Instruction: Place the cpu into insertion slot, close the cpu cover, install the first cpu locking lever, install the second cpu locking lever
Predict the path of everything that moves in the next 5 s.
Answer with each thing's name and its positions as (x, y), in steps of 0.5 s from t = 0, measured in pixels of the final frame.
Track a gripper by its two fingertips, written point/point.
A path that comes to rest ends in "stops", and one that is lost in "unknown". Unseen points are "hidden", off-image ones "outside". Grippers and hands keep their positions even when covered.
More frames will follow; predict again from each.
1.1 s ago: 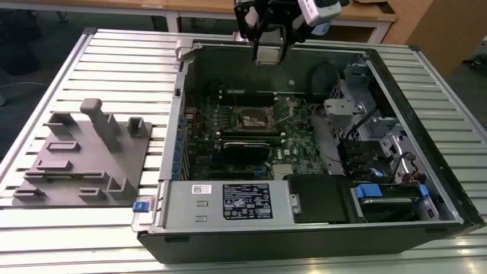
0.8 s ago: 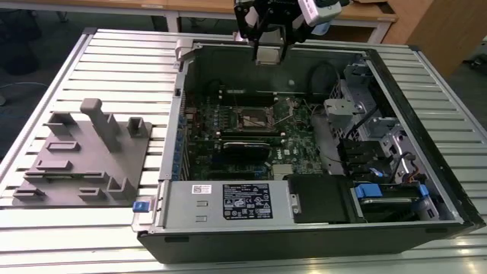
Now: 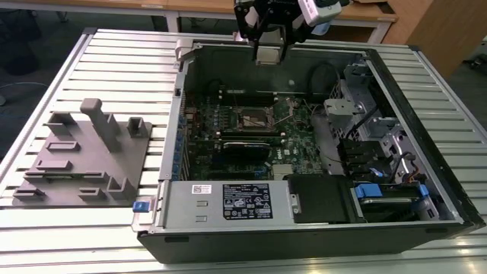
square silver CPU: (268, 56) (267, 57) (267, 59) (267, 61) (266, 63) (266, 63) (266, 64) (266, 65) (266, 67) stops
gripper: (279, 59)/(255, 58) (278, 61)/(255, 59) (278, 64)/(255, 62) (277, 65)/(254, 64) (277, 66)/(254, 65) (277, 66)/(254, 65) (277, 67)/(254, 66) (277, 68)/(254, 67) (276, 70)/(254, 68) stops

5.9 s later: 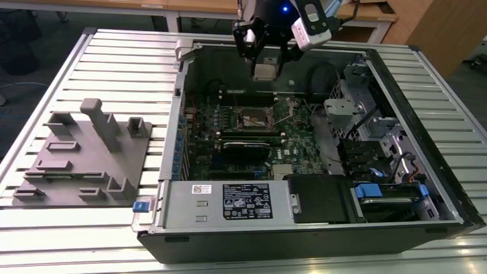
square silver CPU: (265, 72) (265, 74) (264, 76) (264, 79) (263, 81) (263, 83) (263, 84) stops
gripper: (275, 75)/(253, 74) (275, 77)/(253, 76) (274, 79)/(253, 78) (274, 81)/(252, 80) (273, 84)/(252, 83) (273, 84)/(252, 83) (273, 87)/(252, 86) stops

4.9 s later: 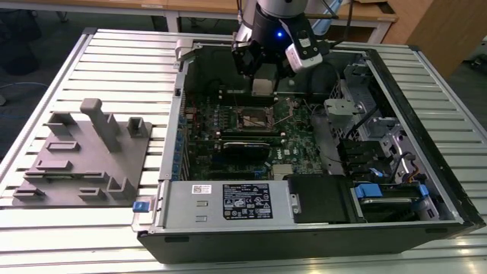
square silver CPU: (263, 87) (262, 89) (262, 90) (261, 91) (261, 92) (260, 94) stops
gripper: (272, 90)/(251, 89) (272, 92)/(251, 90) (272, 92)/(251, 91) (271, 93)/(251, 92) (270, 94)/(250, 93) (270, 96)/(250, 95) (270, 97)/(249, 96) (269, 97)/(249, 96) (269, 99)/(249, 98) stops

